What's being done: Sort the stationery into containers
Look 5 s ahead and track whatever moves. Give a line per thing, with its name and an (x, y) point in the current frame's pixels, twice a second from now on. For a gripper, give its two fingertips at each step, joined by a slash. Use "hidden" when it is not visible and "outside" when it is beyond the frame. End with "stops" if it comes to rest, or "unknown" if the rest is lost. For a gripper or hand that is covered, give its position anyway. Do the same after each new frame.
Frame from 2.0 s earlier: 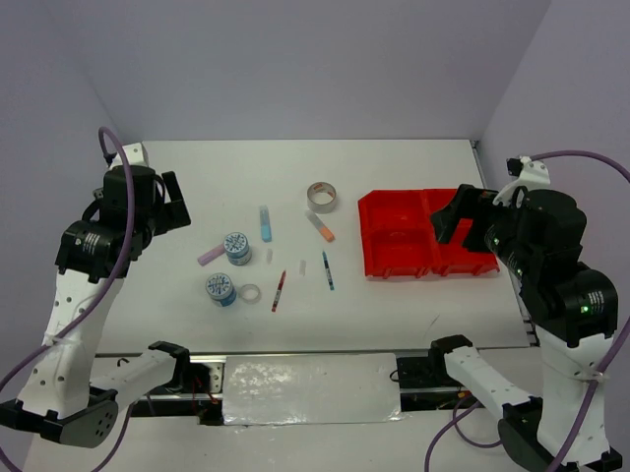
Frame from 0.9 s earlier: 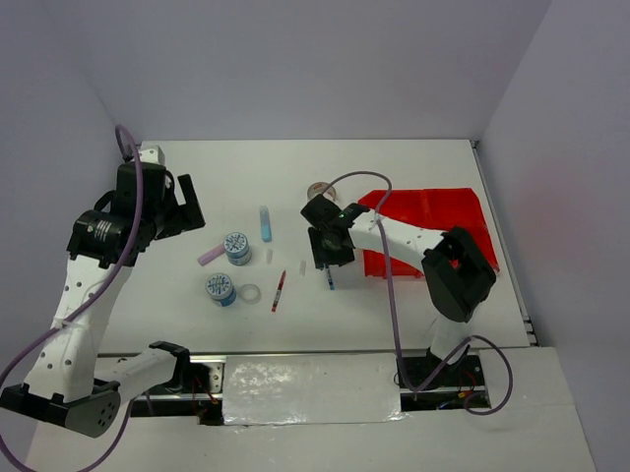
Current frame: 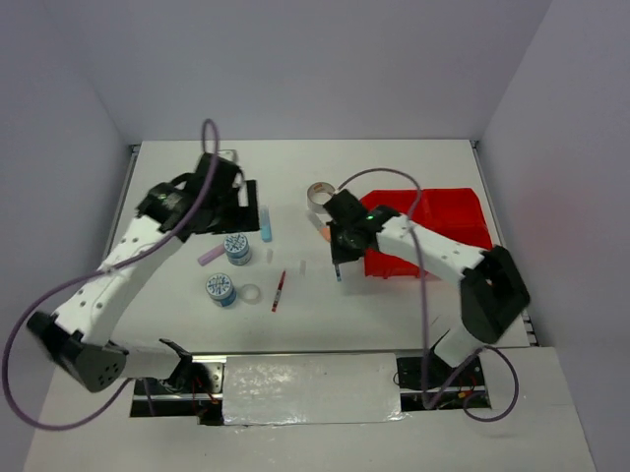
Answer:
blue pen: (335, 262) (376, 258) (387, 259) (387, 260) (382, 261) (374, 262) (351, 262) (323, 261) (318, 259) (315, 254) (314, 251)
clear pen cap: (302, 267) (302, 267) (302, 267) (302, 267) hidden hidden hidden (312, 207) stops
robot's left gripper: (219, 226)/(256, 224) (291, 255)/(315, 256) (296, 262)/(315, 263) (298, 264)/(311, 265) (298, 267)/(302, 267) (304, 262)/(308, 262) (311, 200)/(315, 199) (308, 210)/(311, 208) stops
robot's right gripper: (337, 260)/(337, 260) (386, 251)/(386, 251) (387, 262)/(387, 262) (387, 262)/(387, 262) (384, 260)/(384, 260) (373, 264)/(373, 264) (350, 265)/(350, 265) (321, 261)/(321, 261) (317, 260)/(317, 260) (315, 255)/(315, 255) (314, 253)/(314, 253)

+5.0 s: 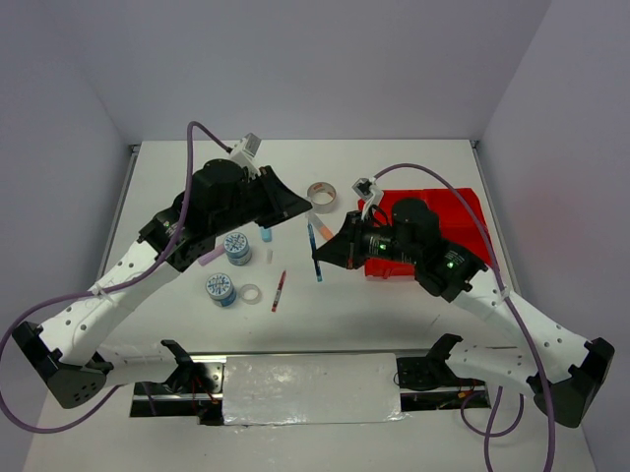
blue pen: (314, 251) (313, 244) (314, 238) (316, 237) (314, 235) (312, 236) (311, 236) (311, 236) (310, 233) (307, 228) (306, 225)
clear pen cap: (310, 206) (311, 206) (310, 202) (309, 202) (306, 197) (301, 190) stops
robot's left gripper: (307, 206)/(311, 205) (309, 208)/(312, 207) (308, 202)/(312, 201) (307, 201)/(310, 200) (306, 199)/(309, 198) (300, 190)/(303, 189) (300, 191)/(303, 190) stops
robot's right gripper: (314, 253)/(314, 253) (312, 247)/(312, 247) (315, 238)/(315, 238) (316, 237)/(316, 237) (314, 237)/(314, 237) (312, 238)/(312, 238) (311, 238)/(311, 238) (311, 238)/(311, 238) (310, 234)/(310, 234) (307, 229)/(307, 229) (307, 228)/(307, 228)

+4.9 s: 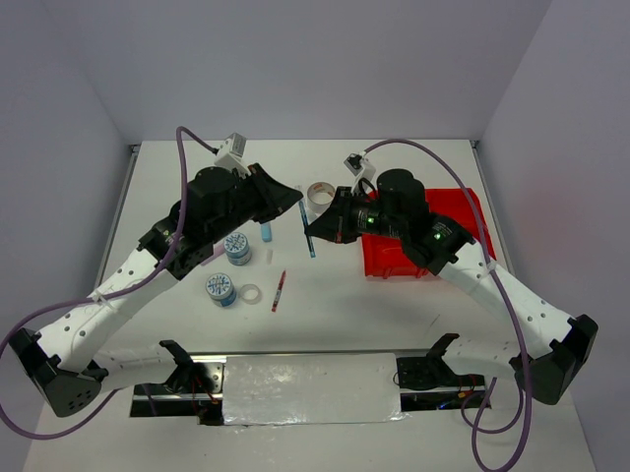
blue pen: (306, 226) (307, 220) (309, 214) (310, 211) (311, 209) (309, 199) (310, 200) (311, 202) (313, 203) (313, 206) (312, 211)
clear pen cap: (299, 194) (299, 189) (302, 184) (304, 180) (308, 179) (303, 166) (306, 168) (309, 169) (308, 171) (308, 172) hidden
robot's left gripper: (298, 195)/(301, 194) (300, 192)/(302, 191) (302, 186)/(305, 185) (304, 182)/(306, 182) (308, 181)/(312, 182) (313, 191)/(316, 192) (317, 196)/(320, 198) (319, 196)/(321, 198) (318, 189)/(327, 198) (306, 185)/(326, 202) (297, 170)/(317, 185)
robot's right gripper: (307, 228)/(307, 228) (308, 223)/(308, 223) (310, 215)/(310, 215) (310, 213)/(310, 213) (311, 213)/(311, 213) (310, 201)/(310, 201) (303, 211)/(309, 204) (302, 213)/(305, 206) (303, 211)/(303, 210) (302, 217)/(303, 215) (301, 224)/(302, 223)

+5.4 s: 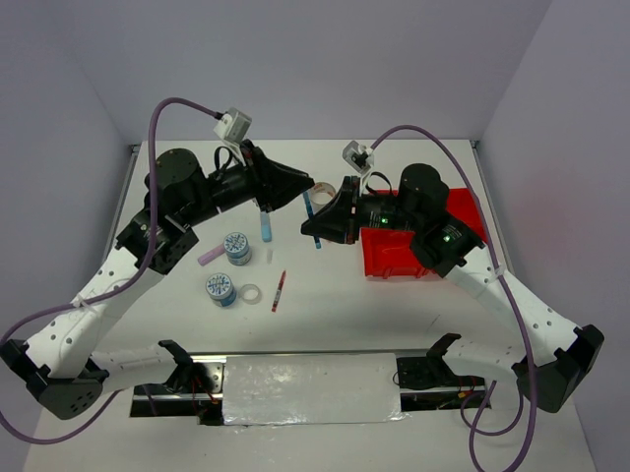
blue pen: (311, 215) (308, 207) (312, 203) (319, 210) (323, 218) (333, 216) (332, 224) (326, 232) (322, 235) (320, 228) (321, 220)
clear pen cap: hidden hidden hidden hidden hidden (340, 188) (331, 196) (324, 203) (320, 205) (319, 200) hidden
robot's left gripper: (309, 176)/(314, 180) (313, 176)/(313, 177) (311, 180)/(311, 180) (320, 185)/(320, 185) (325, 185)/(341, 194) (259, 143)/(287, 141) (281, 156)/(304, 160) (315, 183)/(325, 189) (327, 191)/(332, 195) (330, 193)/(331, 194) (327, 181)/(329, 183)
robot's right gripper: (301, 227)/(301, 225) (300, 216)/(301, 215) (300, 208)/(300, 206) (304, 210)/(305, 208) (314, 213)/(315, 210) (323, 211)/(325, 210) (319, 220)/(320, 218) (316, 227)/(316, 226) (310, 230)/(311, 228) (309, 225)/(309, 223) (308, 228)/(309, 221)

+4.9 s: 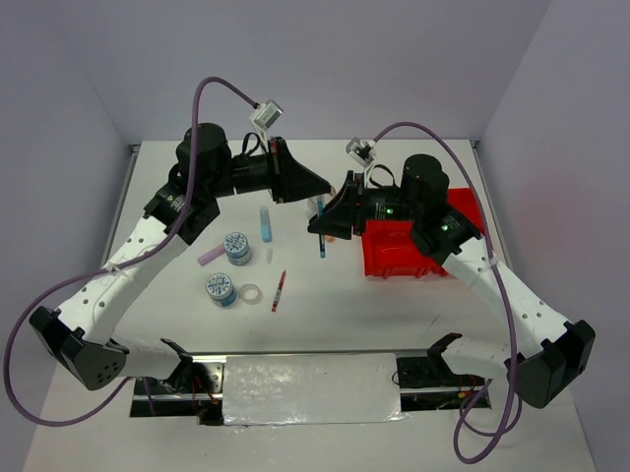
blue pen: (321, 224) (322, 218) (326, 221) (358, 225) (402, 231) (404, 243) (399, 247) stops
clear pen cap: hidden hidden (323, 193) hidden hidden hidden hidden (413, 246) hidden hidden hidden
robot's left gripper: (329, 186)/(331, 187) (327, 179)/(328, 180) (329, 185)/(330, 186) (245, 103)/(273, 92) (237, 206)/(265, 193) (231, 222)/(260, 214) (235, 244)/(264, 241) (257, 268)/(285, 271) (267, 279)/(286, 282) (273, 289)/(283, 291) (285, 300)/(285, 300)
robot's right gripper: (308, 227)/(309, 221) (310, 224)/(310, 223) (315, 225)/(316, 224) (329, 231)/(330, 230) (403, 231)/(404, 232) (404, 242)/(405, 244) (391, 241)/(403, 257) (377, 193)/(399, 213) (374, 225)/(400, 240) stops

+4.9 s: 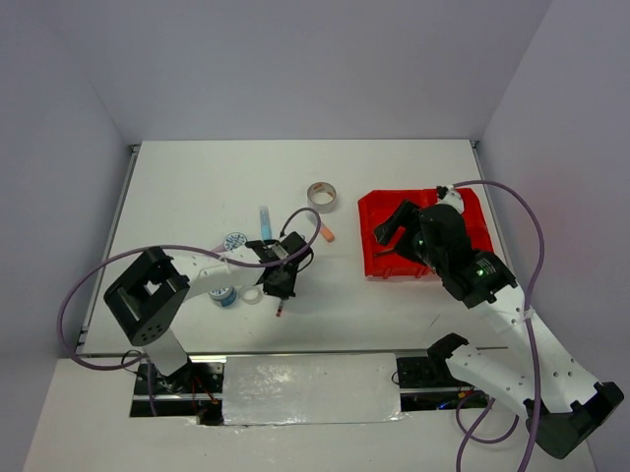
red pen: (285, 296) (218, 241) (190, 220) (201, 234) (217, 242) (264, 250) (315, 257) (318, 252) stops
clear pen cap: hidden (269, 256) (269, 256) (269, 256) (279, 263) (302, 239) (322, 206) (325, 205) (329, 207) stops
robot's left gripper: (285, 297)/(285, 297) (225, 199)/(225, 199) (201, 233)/(201, 233) (207, 241)/(207, 241) (212, 239)/(212, 239) (287, 266)/(287, 266) (316, 259)/(316, 259) (318, 254)/(318, 254) stops
robot's right gripper: (376, 229)/(401, 241) (322, 231)/(347, 238) (265, 242)/(284, 245) (266, 255)/(283, 257) (278, 258)/(278, 258) (330, 209)/(330, 209) (323, 204)/(324, 204) (330, 198)/(330, 198) (328, 205)/(328, 205) stops

